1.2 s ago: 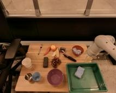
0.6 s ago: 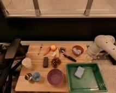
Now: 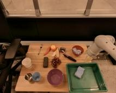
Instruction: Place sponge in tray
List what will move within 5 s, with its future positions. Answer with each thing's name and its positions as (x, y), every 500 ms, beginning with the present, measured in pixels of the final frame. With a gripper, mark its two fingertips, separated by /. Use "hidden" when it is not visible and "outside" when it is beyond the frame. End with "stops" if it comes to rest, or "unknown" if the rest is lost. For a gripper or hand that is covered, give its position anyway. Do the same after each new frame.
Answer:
robot's right gripper: (85, 63)/(84, 54) (85, 63)/(84, 54) (85, 63)/(84, 54) (86, 68)/(80, 59) (86, 68)/(79, 60) (85, 70)/(76, 64) (85, 72)/(75, 66) (85, 72)/(75, 67) (86, 75)/(76, 69) (85, 76)/(76, 70) (86, 77)/(77, 71)

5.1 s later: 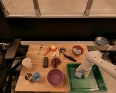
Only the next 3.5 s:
light blue sponge: (80, 72) (81, 73) (84, 70) (87, 68) (87, 69) (86, 73) (85, 73) (84, 73)
robot's right gripper: (86, 77)/(76, 71) (83, 76)/(78, 73) (83, 72)/(82, 71) (88, 67)/(87, 67) (87, 69)/(86, 68) (89, 76)/(83, 69) (90, 79)/(82, 70) (90, 78)/(82, 69)

